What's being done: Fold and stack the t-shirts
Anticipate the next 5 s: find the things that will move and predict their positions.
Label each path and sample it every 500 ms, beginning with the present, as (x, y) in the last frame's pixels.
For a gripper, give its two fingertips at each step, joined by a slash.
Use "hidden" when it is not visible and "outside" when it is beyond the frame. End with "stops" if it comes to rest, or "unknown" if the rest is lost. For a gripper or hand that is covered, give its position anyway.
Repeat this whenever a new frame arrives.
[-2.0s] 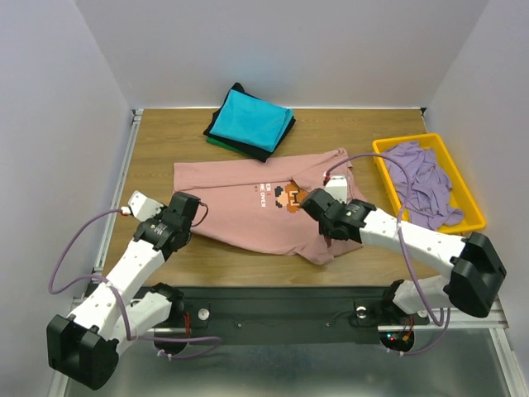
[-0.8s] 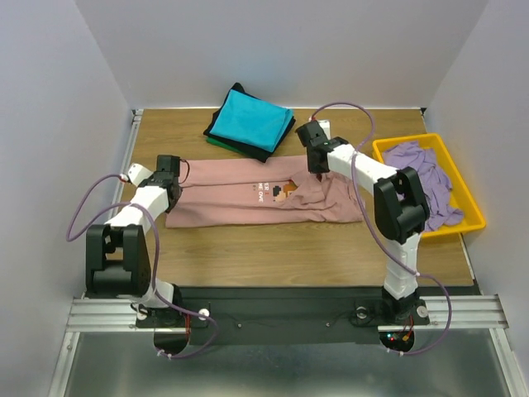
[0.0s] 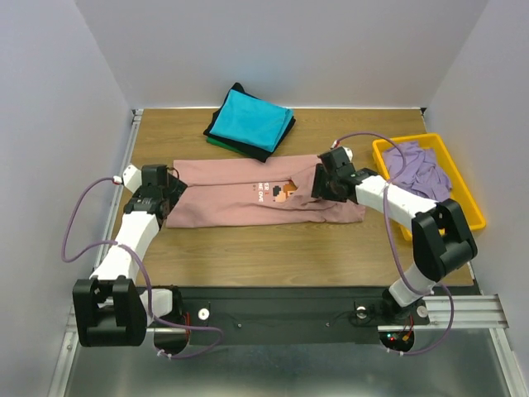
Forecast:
pink t-shirt: (268, 192) (268, 192) (268, 192) (268, 192) (268, 192) (268, 192) (268, 192) (268, 191) (269, 190) (274, 192) (281, 197)
robot's left gripper: (163, 210)/(179, 187) (165, 211)/(181, 188) (165, 212)/(182, 190) (167, 214)/(183, 192) (168, 212)/(185, 190) (169, 211)/(186, 190) (169, 212)/(186, 190) (186, 194)/(205, 175) (201, 200)/(221, 184) (226, 233)/(247, 218) (214, 239)/(236, 223)
robot's right gripper: (314, 194)/(331, 196) (315, 191)/(315, 191) (302, 173)/(302, 173) (285, 163)/(301, 165) (292, 172)/(316, 174) (291, 175)/(315, 177) (304, 150)/(327, 156) (310, 176)/(333, 182) (310, 189)/(333, 197) (320, 166)/(343, 171) (314, 161)/(337, 162)

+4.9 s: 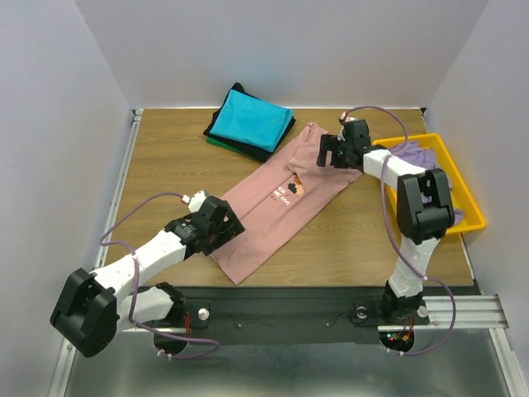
pink t-shirt: (281, 197) (278, 198) (278, 198) (278, 200) (277, 202) (281, 196) (289, 189) (293, 187) (295, 185) stops
robot's left gripper: (219, 244)/(242, 229) (176, 236)/(194, 214) (184, 229)/(197, 217) (194, 222)/(194, 222) (189, 227)/(189, 227) (198, 219)/(198, 219) (227, 189)/(227, 189) (246, 173)/(246, 173) (257, 166)/(257, 166) (251, 174)/(272, 160) (241, 174)/(264, 159)
robot's right gripper: (315, 163)/(338, 164) (236, 241)/(256, 223) (222, 276)/(238, 257) (227, 273)/(235, 265) (230, 273)/(232, 271) (239, 262)/(240, 261) (268, 229)/(270, 229) (293, 209)/(294, 209) (303, 202)/(305, 202) (306, 200)/(317, 198) (298, 195)/(326, 191)

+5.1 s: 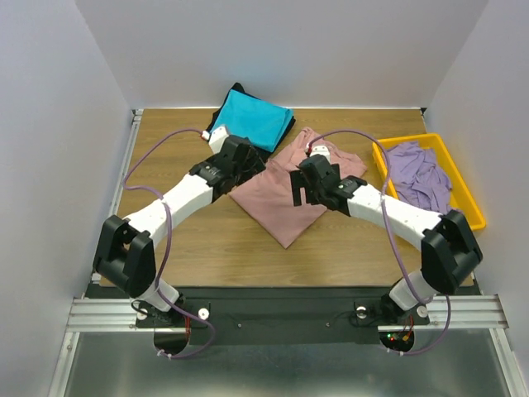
pink t-shirt: (297, 184) (297, 184) (292, 191) (284, 204) (276, 217) (274, 213) (277, 206) (280, 201) (285, 198) (284, 198) (282, 203)
robot's left gripper: (236, 179)/(260, 165) (221, 206)/(242, 194) (231, 203)/(241, 197) (234, 203)/(234, 203) (207, 232)/(207, 232) (207, 213)/(207, 213) (230, 169)/(230, 169) (255, 151)/(255, 151) (277, 149)/(277, 149) (271, 155)/(293, 147) (261, 181)/(283, 174)
robot's right gripper: (298, 196)/(325, 192) (268, 250)/(291, 235) (266, 251)/(285, 239) (276, 246)/(276, 246) (257, 286)/(257, 286) (261, 263)/(261, 263) (294, 214)/(294, 214) (316, 199)/(316, 199) (329, 197)/(329, 197) (318, 196)/(346, 197) (293, 201)/(317, 201)

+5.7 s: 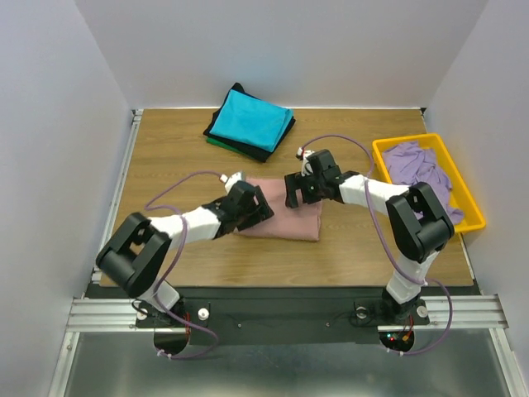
pink t-shirt: (279, 209) (279, 218) (279, 218) (281, 217) (290, 211) (296, 190) (283, 157) (270, 126) (268, 113) (261, 102) (247, 95)
robot's left gripper: (255, 222)/(273, 213) (239, 220)/(263, 208) (219, 229)/(243, 216) (233, 228)/(246, 221) (256, 210)/(256, 210) (273, 167)/(273, 167) (275, 123)/(275, 123) (257, 84)/(258, 84) (262, 82)/(263, 82) (246, 72)/(246, 72) (223, 71)/(223, 71)
robot's right gripper: (284, 205)/(305, 199) (286, 192)/(308, 184) (328, 198)/(352, 203) (334, 205)/(359, 211) (339, 203)/(364, 211) (338, 205)/(363, 212) (340, 206)/(365, 214) (343, 205)/(369, 214) stops

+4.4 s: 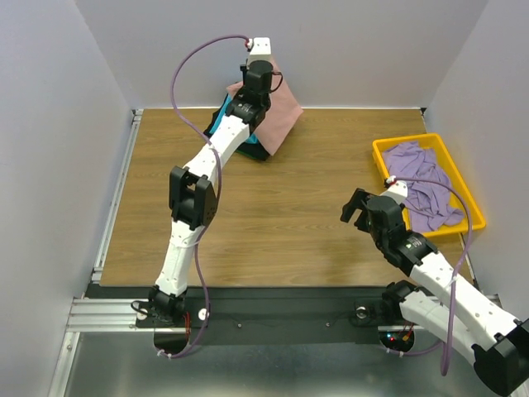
pink t-shirt: (266, 106) (248, 91) (246, 106) (242, 108) stops
robot's left gripper: (252, 75)/(252, 75) (226, 66)/(226, 66) (229, 84)/(230, 84) (217, 88)/(241, 82) (253, 104)/(277, 105) (272, 118)/(294, 123) (293, 136)/(313, 144) (270, 77)/(296, 86) (235, 87)/(259, 90) (234, 103)/(257, 105) (235, 81)/(263, 81)
robot's right gripper: (344, 206)/(370, 215) (344, 207)/(370, 216) (341, 207)/(368, 215) (340, 207)/(367, 215) (338, 208)/(365, 216) (338, 206)/(365, 214) (339, 204)/(366, 212) (339, 205)/(366, 213) (337, 202)/(364, 210) (334, 203)/(361, 211) (339, 192)/(365, 201)

